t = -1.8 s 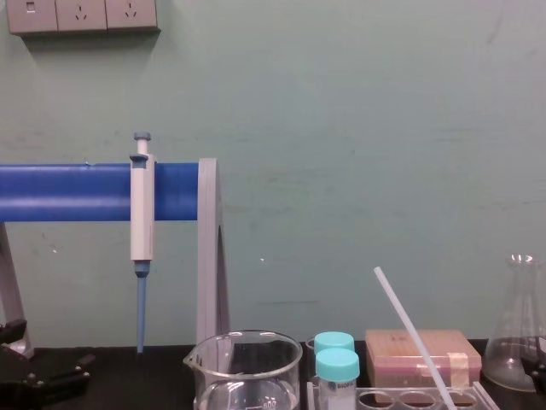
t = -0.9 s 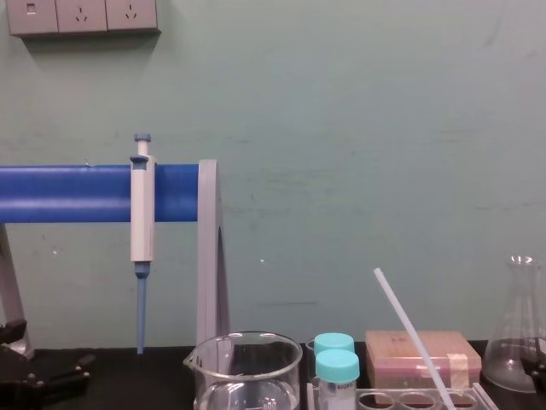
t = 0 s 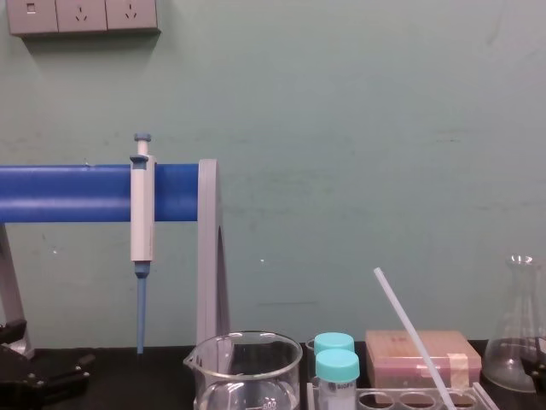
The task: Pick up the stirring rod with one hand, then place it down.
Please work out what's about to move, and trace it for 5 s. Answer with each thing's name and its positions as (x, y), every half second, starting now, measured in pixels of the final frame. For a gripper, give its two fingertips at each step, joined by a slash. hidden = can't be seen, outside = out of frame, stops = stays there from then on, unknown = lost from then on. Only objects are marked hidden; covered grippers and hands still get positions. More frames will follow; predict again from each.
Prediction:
right black gripper: (526, 364)/(544, 330) (526, 364)/(544, 330) (485, 331)/(543, 288) (448, 311)/(500, 271) (414, 293)/(461, 257) (394, 288)/(435, 261) (379, 300)/(416, 281) (373, 313)/(408, 298) (373, 317)/(409, 302) (375, 315)/(405, 303) (384, 312)/(399, 306)

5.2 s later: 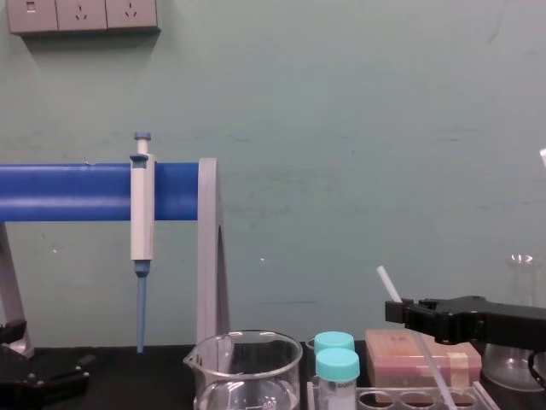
white stirring rod: (428, 359) (430, 354) (429, 346) (430, 316) (440, 268) (461, 255) (485, 272) (502, 285) (510, 289) stops
right black gripper: (389, 311)/(397, 307) (392, 306)/(398, 304) (392, 297)/(398, 294) (396, 265)/(403, 261) (408, 213)/(417, 208) (434, 196)/(445, 190) (458, 207)/(471, 202) (474, 219)/(487, 213) (482, 223)/(494, 217) stops

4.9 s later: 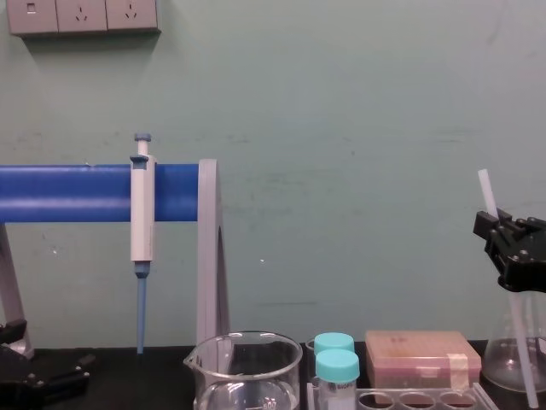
white stirring rod: (508, 289) (508, 289) (508, 289) (508, 289) (508, 289) (508, 289) (500, 288) (481, 280) (453, 274) (430, 287) (422, 309)
right black gripper: (480, 223)/(493, 217) (480, 223)/(493, 217) (480, 223)/(493, 217) (480, 223)/(493, 217) (480, 223)/(493, 217) (480, 223)/(493, 217) (472, 223)/(484, 217) (451, 218)/(463, 212) (423, 216)/(434, 210) (401, 229)/(412, 223) (392, 251)/(403, 246)

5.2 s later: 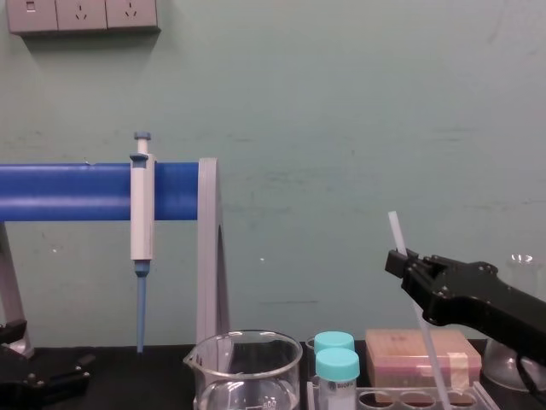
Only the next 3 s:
white stirring rod: (421, 319) (432, 338) (435, 343) (428, 352) (424, 359) stops
right black gripper: (391, 261)/(401, 255) (402, 280)/(412, 275) (406, 285)/(416, 280) (397, 285)/(417, 276) (395, 276)/(433, 264) (402, 262)/(457, 248) (451, 272)/(516, 267)

